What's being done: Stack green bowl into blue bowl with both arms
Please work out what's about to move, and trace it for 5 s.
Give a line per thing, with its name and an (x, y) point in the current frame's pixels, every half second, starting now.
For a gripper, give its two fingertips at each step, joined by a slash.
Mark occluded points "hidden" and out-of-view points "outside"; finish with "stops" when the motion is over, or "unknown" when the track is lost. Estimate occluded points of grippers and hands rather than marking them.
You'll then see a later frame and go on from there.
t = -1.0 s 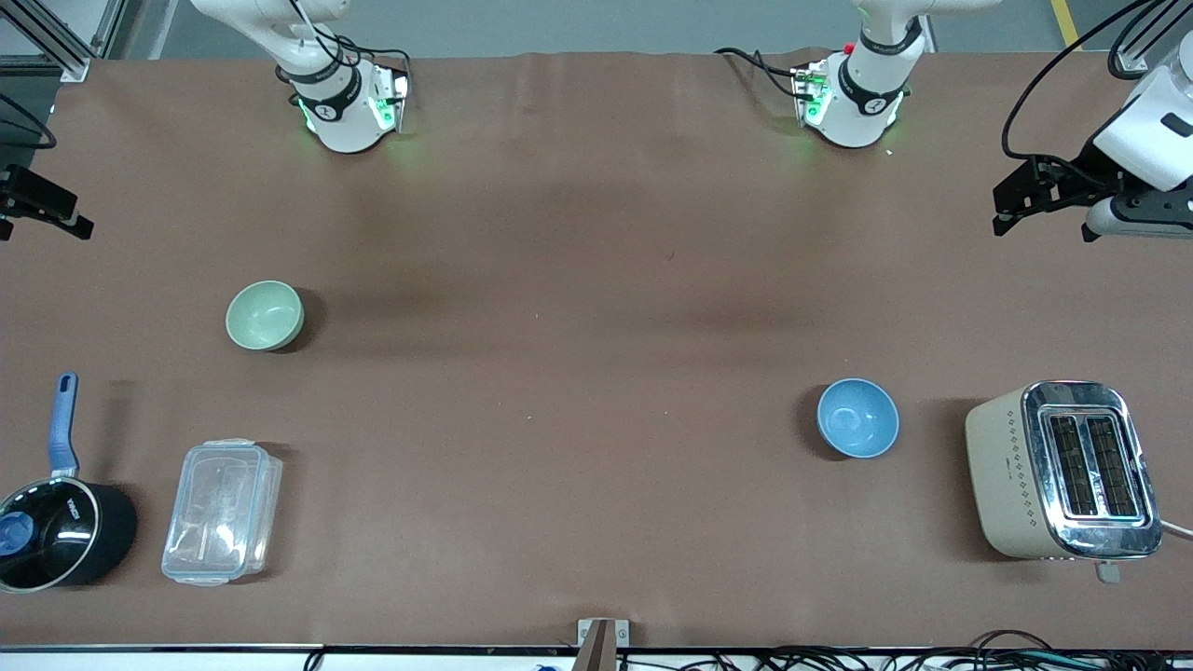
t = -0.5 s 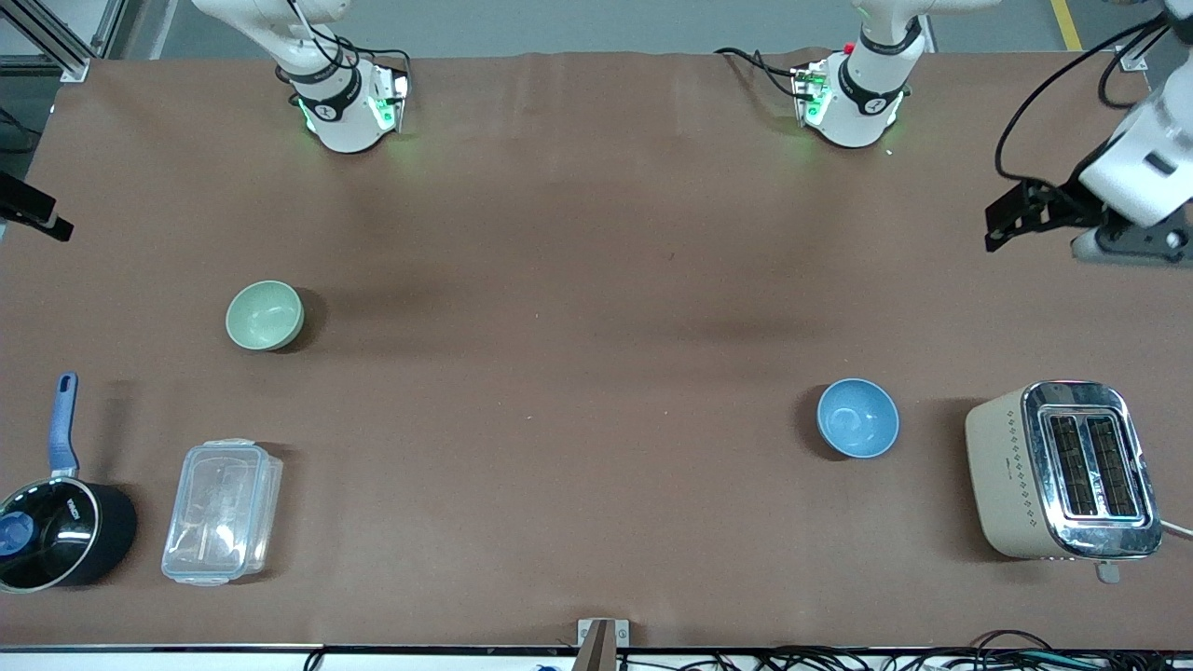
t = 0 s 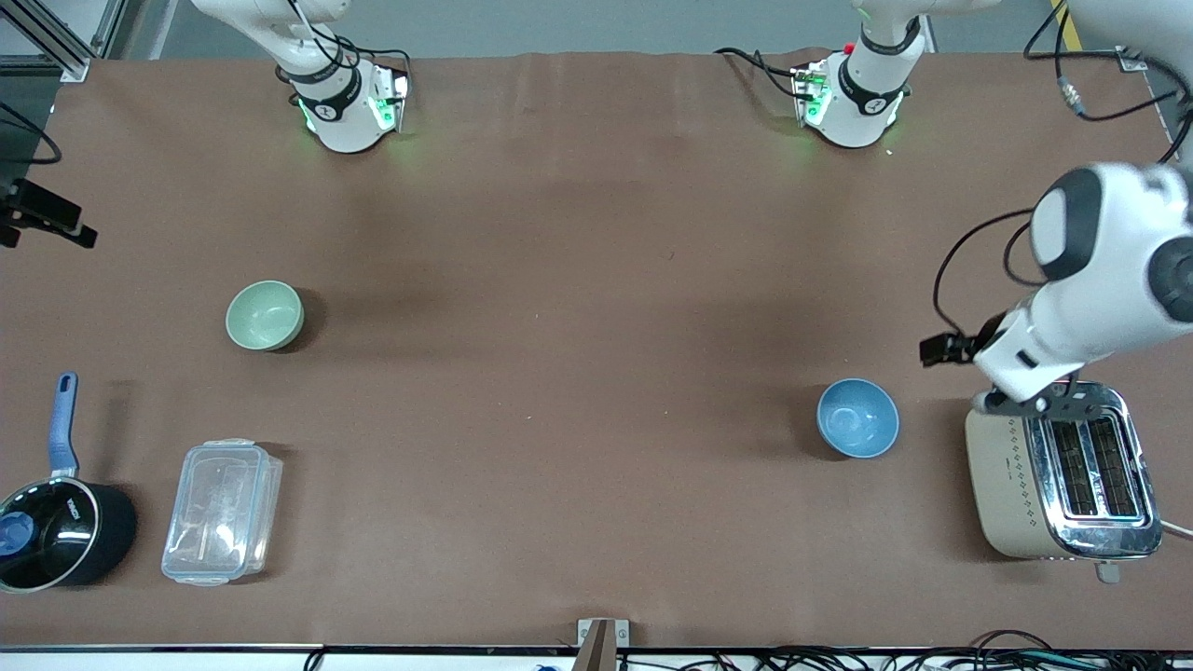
green bowl: (265, 315) (265, 315) (265, 315) (265, 315) (261, 313) (258, 310) (303, 301) (412, 283) (507, 287) (560, 313) (577, 338)
blue bowl: (858, 417) (858, 417) (857, 417) (843, 411) (742, 383) (641, 354) (589, 346) stops
robot's left gripper: (928, 359)/(991, 362) (895, 412)/(947, 412) (878, 413)/(909, 413) (880, 414)/(883, 414) (785, 386)/(788, 385) (665, 343)/(668, 342) (616, 340)/(618, 340) (604, 360)/(632, 352) (788, 419)/(847, 405) (966, 373)/(1041, 368) (995, 292)/(1076, 288)
robot's right gripper: (20, 240)/(92, 241) (100, 289)/(159, 292) (174, 289)/(221, 296) (217, 305)/(253, 311) (244, 312)/(251, 313) (234, 304)/(236, 305) (255, 299)/(257, 299) (385, 272)/(388, 273) (484, 283)/(486, 284) (529, 305)/(532, 305) (544, 328)/(546, 328)

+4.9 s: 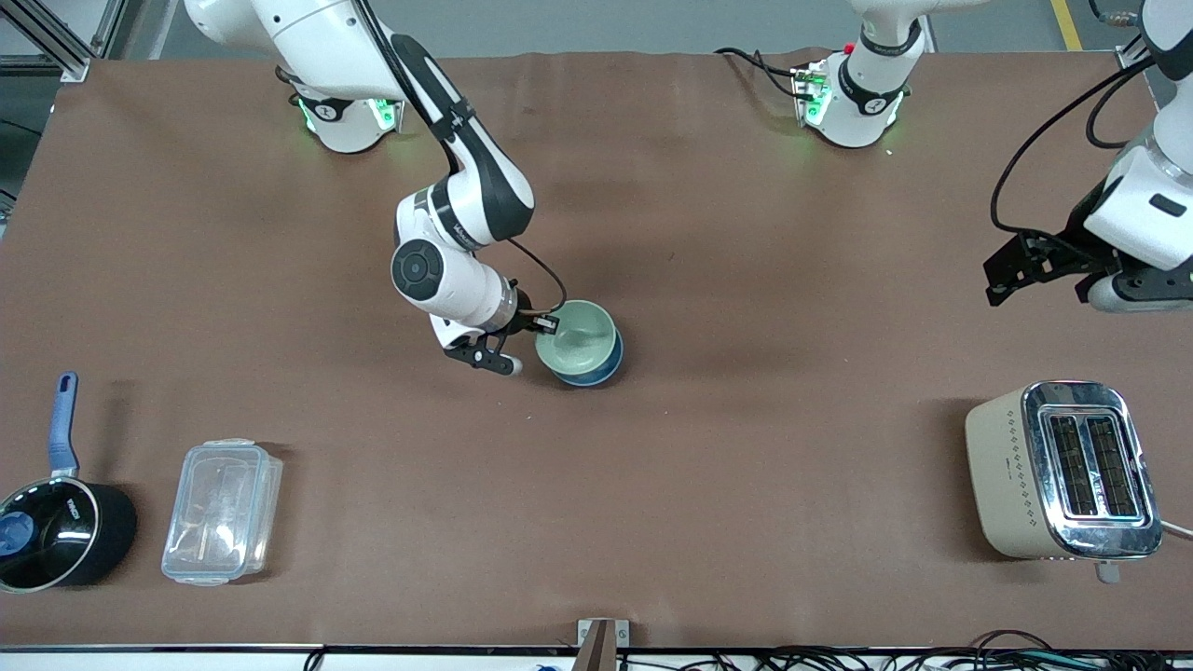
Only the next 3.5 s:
robot's left gripper: (994, 298)/(1076, 295) (1008, 267)/(1087, 263) (1009, 264)/(1089, 259) (1006, 264)/(1085, 259) (992, 257)/(1070, 254) (993, 250)/(1072, 249) stops
robot's right gripper: (543, 327)/(545, 328) (555, 321)/(559, 322) (544, 321)/(566, 327) (428, 314)/(478, 329) (252, 305)/(303, 328) (127, 308)/(186, 320) outside/(69, 297) outside/(73, 264)

